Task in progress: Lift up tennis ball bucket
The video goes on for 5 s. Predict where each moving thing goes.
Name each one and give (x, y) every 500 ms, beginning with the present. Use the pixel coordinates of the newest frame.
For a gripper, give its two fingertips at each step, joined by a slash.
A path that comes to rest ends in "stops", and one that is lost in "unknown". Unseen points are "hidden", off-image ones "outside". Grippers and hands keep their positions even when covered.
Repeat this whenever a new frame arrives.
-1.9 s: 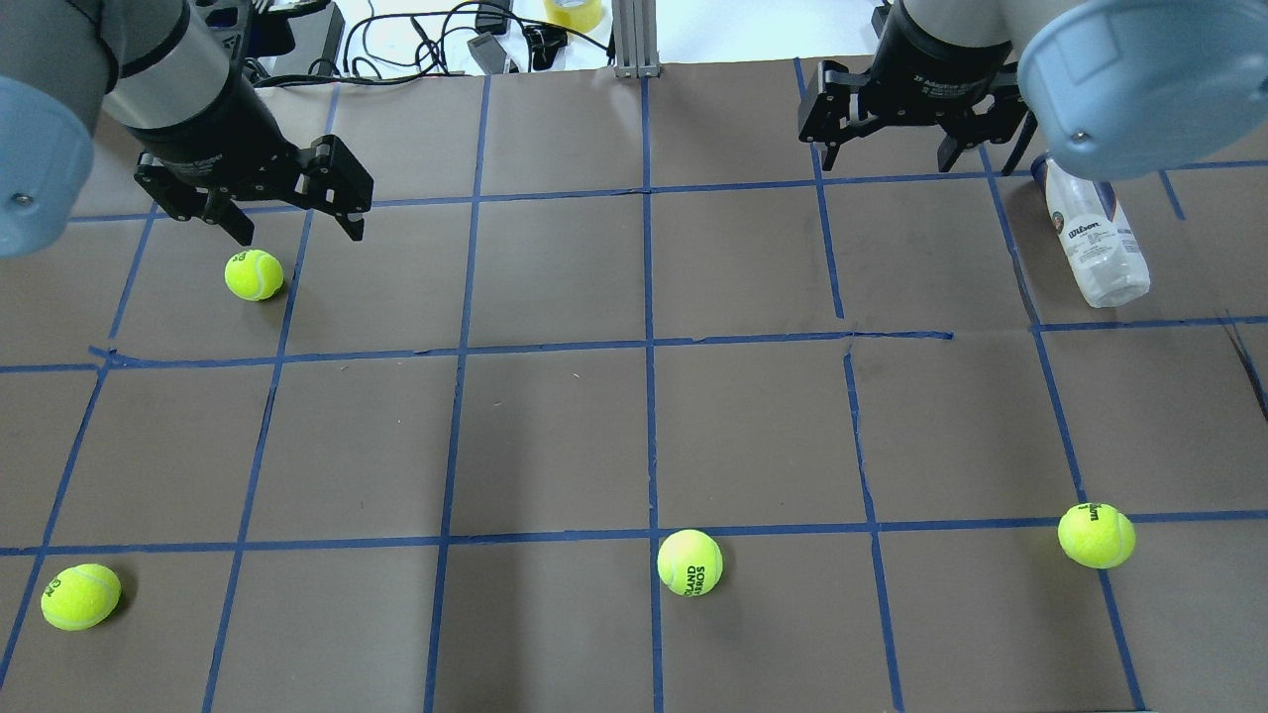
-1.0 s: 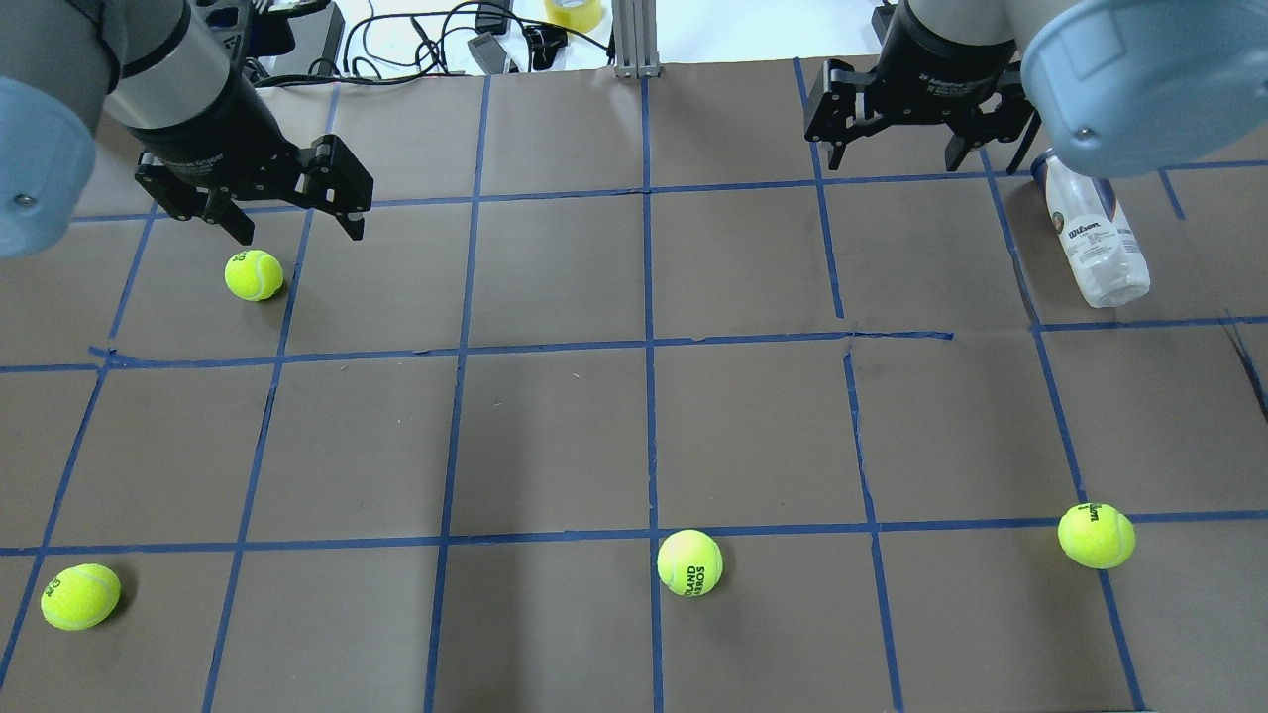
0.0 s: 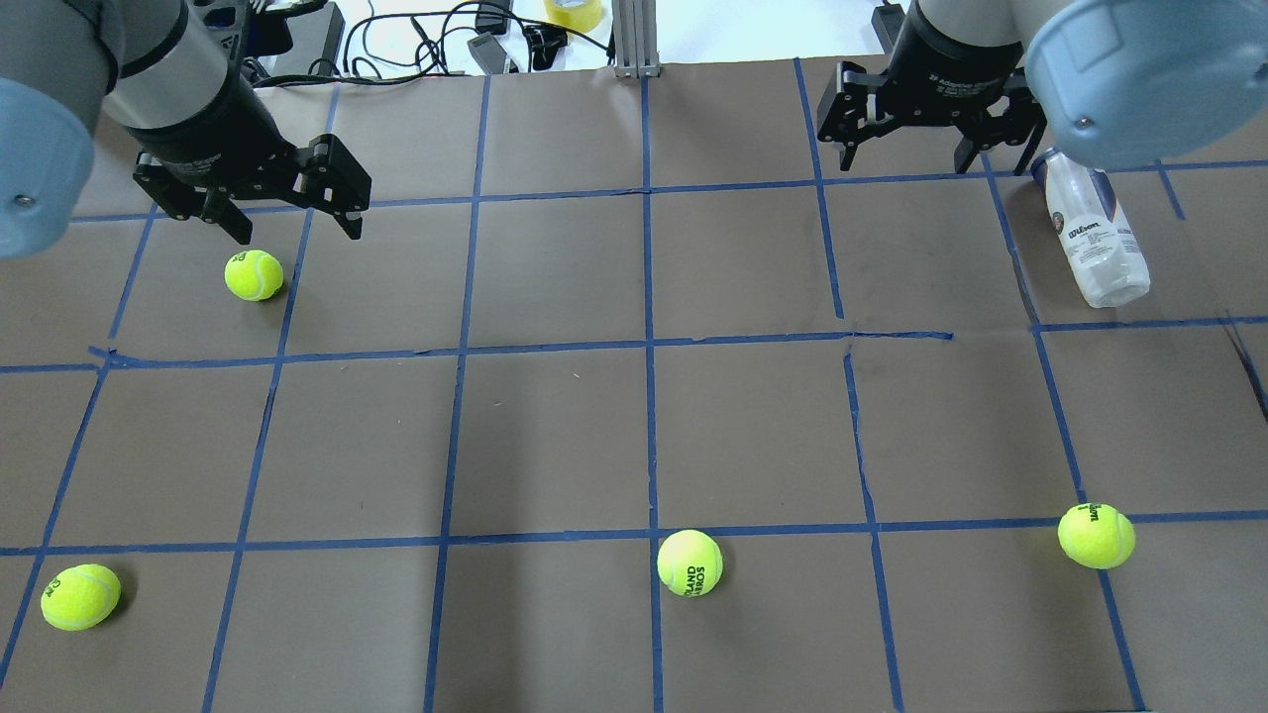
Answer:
clear tennis ball can with blue lid: (1092, 224) (1092, 224) (1092, 224) (1092, 224) (1092, 224) (1091, 223) (1091, 217) (1059, 179) (929, 151) (804, 161) (690, 185)
robot's left gripper: (254, 236)/(354, 231) (253, 236)/(354, 231) (252, 236)/(353, 230) (251, 236)/(352, 230) (251, 235)/(352, 230) (251, 235)/(352, 230) (251, 235)/(352, 230) (248, 236)/(349, 230) (207, 237)/(308, 224) (187, 237)/(288, 221) (188, 237)/(287, 221)
robot's right gripper: (850, 160)/(955, 164) (950, 147)/(1047, 156) (1030, 162)/(1115, 165) (1069, 201)/(1145, 200) (1064, 227)/(1134, 224) (1053, 242)/(1118, 238) (1058, 240)/(1107, 237) (1033, 203)/(1083, 196) (896, 166)/(949, 162) (771, 183)/(823, 180) (655, 215)/(694, 183)

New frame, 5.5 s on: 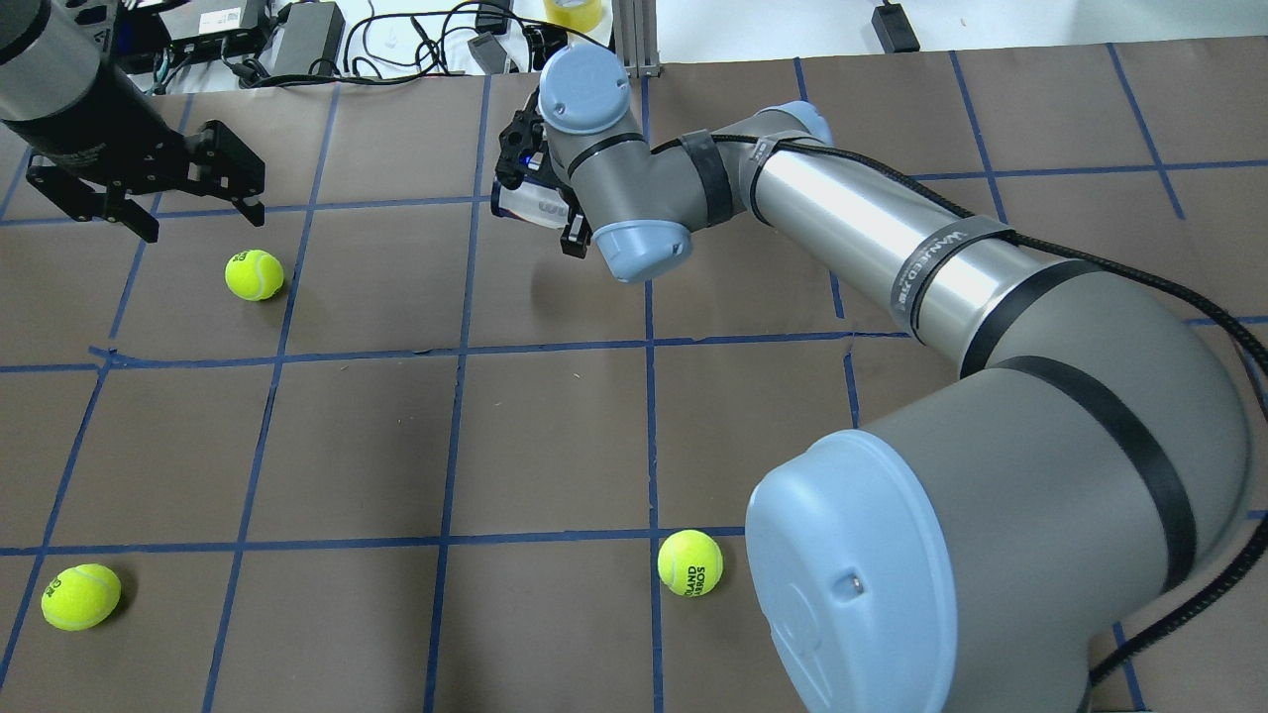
clear tennis ball can with blue lid: (569, 210) (567, 239) (571, 252) (570, 251) (569, 250) (571, 270) (574, 299) (577, 325) stops
robot's left gripper: (160, 234)/(258, 219) (146, 238)/(242, 223) (145, 239)/(241, 225) (148, 240)/(243, 226) (192, 224)/(278, 204) (264, 212)/(336, 187) (361, 233)/(416, 203) (433, 267)/(481, 234) (465, 299)/(510, 265) (482, 320)/(527, 285) (504, 337)/(550, 302)
robot's right gripper: (585, 239)/(601, 193) (580, 266)/(579, 216) (585, 279)/(579, 224) (583, 267)/(577, 205) (619, 204)/(616, 133) (799, 113)/(814, 31) (955, 95)/(1002, 11) (950, 88)/(1048, 38) (915, 98)/(1023, 86) (891, 136)/(1005, 143) (887, 154)/(1001, 161)

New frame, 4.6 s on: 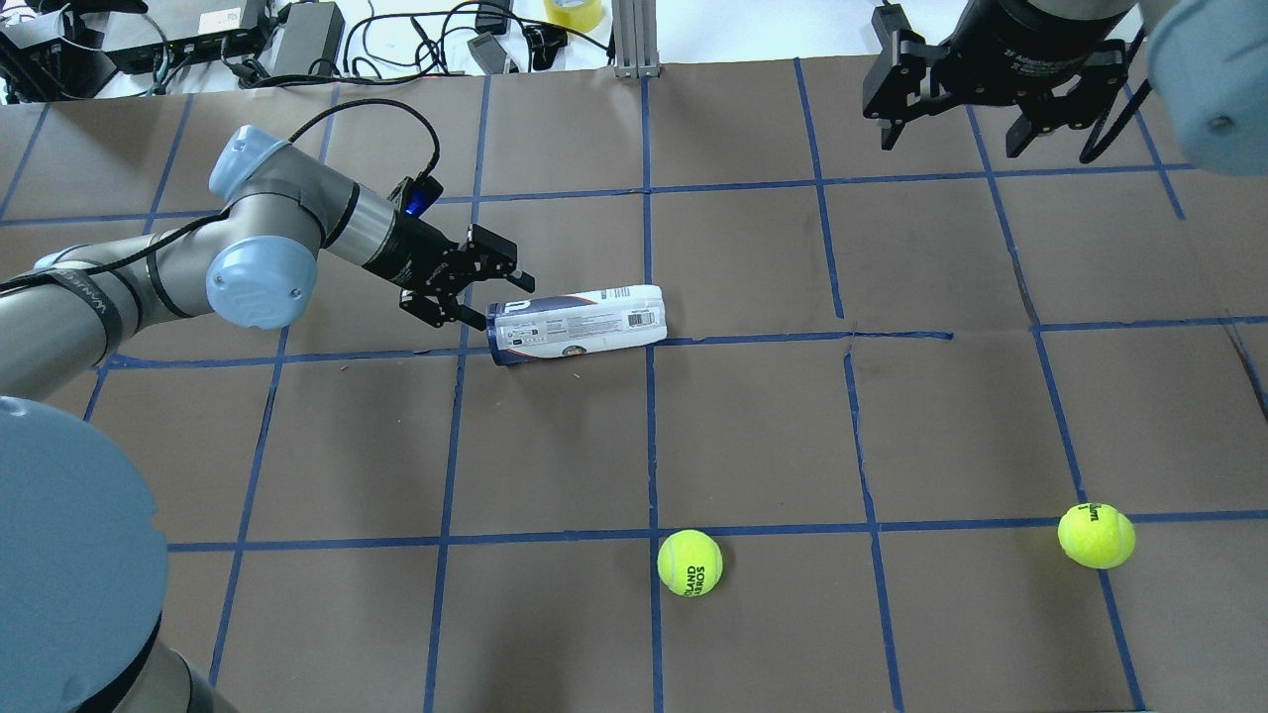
clear tennis ball can with blue lid: (577, 325) (577, 325) (560, 306) (542, 284) (525, 255) (511, 213) (503, 184) (518, 204) (507, 204) stops
robot's left gripper: (486, 323)/(531, 287) (505, 339)/(551, 304) (520, 330)/(546, 309) (518, 252)/(520, 250) (495, 183)/(495, 183) (493, 153)/(493, 153) (516, 147)/(516, 147) (534, 171)/(534, 171) (519, 181)/(557, 176) (494, 171)/(569, 160) (453, 143)/(539, 131)

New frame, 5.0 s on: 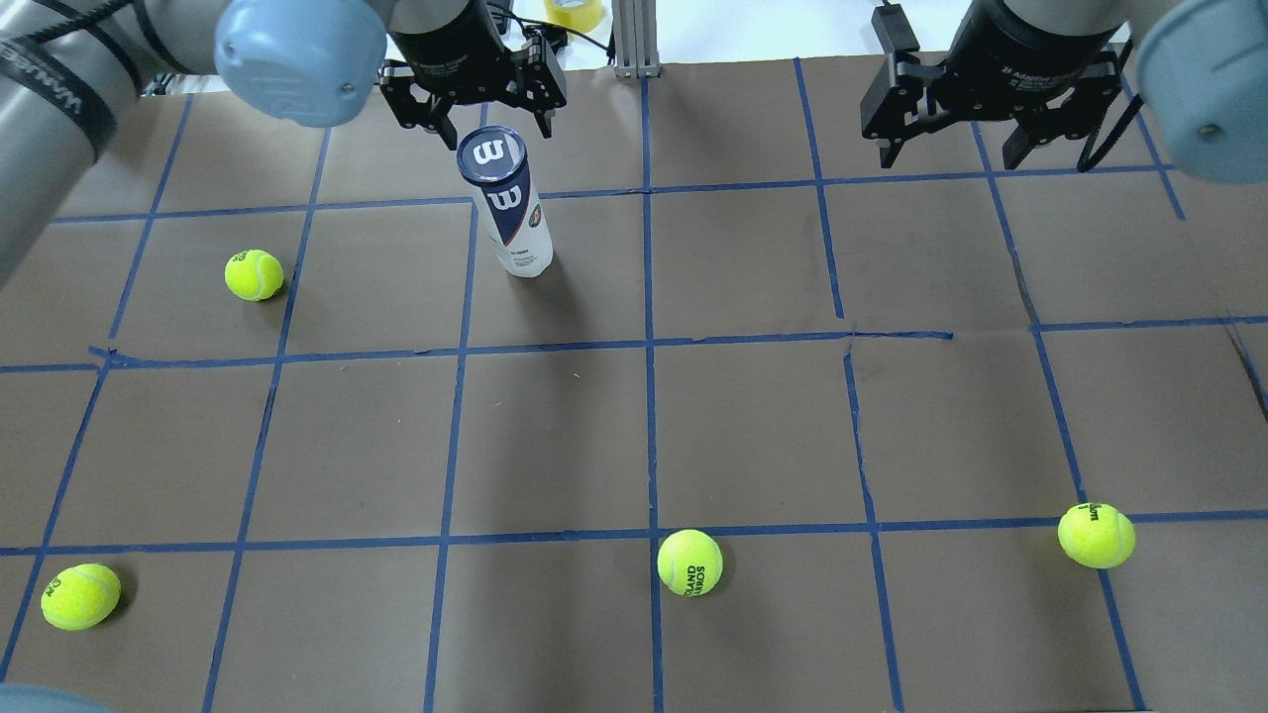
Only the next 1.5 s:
robot's left gripper: (457, 143)/(542, 131) (351, 147)/(446, 142) (272, 188)/(368, 187) (258, 215)/(355, 213)

